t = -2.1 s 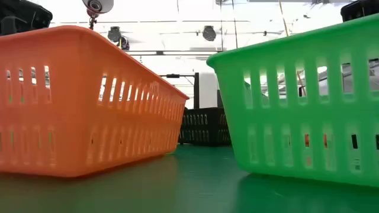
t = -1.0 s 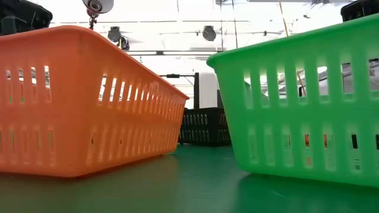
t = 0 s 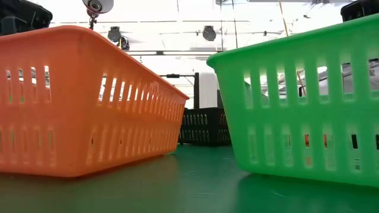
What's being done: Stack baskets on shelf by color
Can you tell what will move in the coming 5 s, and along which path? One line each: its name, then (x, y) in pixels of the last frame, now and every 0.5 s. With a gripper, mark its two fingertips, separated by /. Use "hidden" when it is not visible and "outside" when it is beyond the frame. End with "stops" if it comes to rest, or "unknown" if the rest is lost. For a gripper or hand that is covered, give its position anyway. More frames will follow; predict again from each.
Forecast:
robot's left gripper: (90, 48)/(89, 47) (90, 48)/(89, 47) (90, 48)/(89, 47) (90, 48)/(89, 47) (91, 46)/(89, 45) (91, 46)/(89, 45) (90, 31)/(89, 30) outside outside outside outside
robot's right gripper: (300, 52)/(300, 52) (300, 52)/(300, 52) (300, 52)/(300, 52) (300, 52)/(300, 52) (300, 52)/(300, 52) (299, 50)/(299, 50) (300, 16)/(300, 16) outside (268, 34)/(268, 34) (286, 83)/(287, 84) (297, 112)/(300, 112)

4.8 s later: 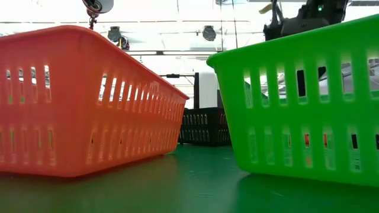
orange plastic basket: (314, 127) (314, 127) (304, 108) (295, 89) (286, 74) (284, 79) (285, 93) hidden hidden hidden hidden
robot's right gripper: (294, 102)/(297, 103) (301, 115)/(303, 114) (317, 125)/(317, 124) (319, 82)/(319, 82) (296, 62)/(296, 62) (300, 76)/(300, 76) (304, 92)/(304, 91) (309, 104)/(309, 104) stops

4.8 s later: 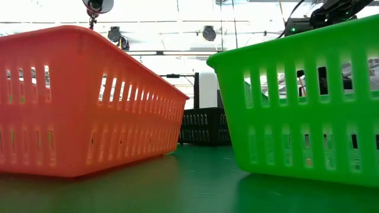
black plastic basket: (208, 126) (208, 126) (208, 126) (208, 126) (208, 126) (208, 126) (208, 126) (209, 118) (212, 98) (221, 68) (229, 50)
robot's left gripper: outside outside outside outside outside outside (181, 75)/(168, 77) (186, 118)/(175, 124) (190, 96)/(189, 96) (208, 46)/(207, 46) (211, 41)/(211, 41)
robot's right gripper: (310, 106)/(310, 106) (309, 106)/(307, 104) (310, 104)/(308, 102) (306, 102)/(305, 99) (286, 85)/(285, 84) (287, 75)/(284, 75) (280, 68)/(279, 70) (270, 59)/(269, 60) (243, 45)/(243, 47) (214, 27)/(215, 30) (221, 39)/(221, 41)

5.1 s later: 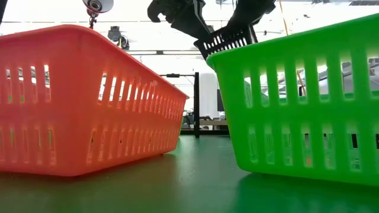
black plastic basket: (229, 50) (233, 58) (247, 61) hidden hidden hidden hidden hidden hidden hidden hidden
robot's left gripper: (212, 41)/(211, 41) (219, 33)/(218, 34) (205, 14)/(203, 11) (175, 28)/(172, 26) (170, 43)/(168, 41) (167, 36)/(164, 33) (173, 31)/(170, 28) stops
robot's right gripper: (222, 41)/(222, 43) (227, 46)/(226, 46) (251, 56)/(251, 55) (257, 54)/(257, 54) (255, 71)/(255, 71) (256, 85)/(256, 85) (259, 98)/(259, 98) (259, 104)/(259, 104) (260, 104)/(260, 104) (262, 107)/(262, 106) (263, 107)/(261, 106)

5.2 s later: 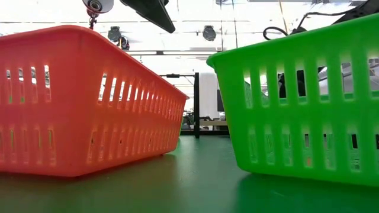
robot's left gripper: (173, 31)/(170, 28) (173, 31)/(170, 28) (181, 27)/(178, 25) (185, 30)/(182, 28) (185, 30)/(182, 28) (185, 30)/(182, 29) (184, 31)/(181, 29) (161, 42)/(157, 40) (46, 15)/(27, 3) outside outside
robot's right gripper: (262, 106)/(261, 104) (258, 84)/(258, 83) (277, 82)/(278, 81) (304, 97)/(304, 97) (311, 110)/(311, 110) (312, 109)/(312, 109) (311, 108)/(311, 108) (302, 96)/(302, 96) (303, 82)/(303, 82) (297, 78)/(297, 78) (296, 77)/(296, 77)

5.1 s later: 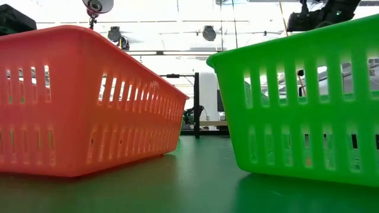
green plastic basket: (33, 122) (33, 122) (33, 122) (33, 122) (32, 122) (28, 112) (18, 76) (83, 46) (116, 49) (149, 52) (157, 55)
robot's left gripper: outside outside outside outside outside outside outside (72, 16)/(72, 16) (136, 21)/(136, 21) (146, 31)/(146, 31) (149, 29)/(149, 30)
robot's right gripper: (296, 77)/(296, 77) (293, 76)/(293, 76) (286, 72)/(286, 72) (285, 72)/(285, 72) (285, 72)/(285, 72) (281, 68)/(281, 68) (246, 20)/(246, 20) outside (153, 9)/(157, 11) (154, 20)/(158, 24) (158, 31)/(160, 33)

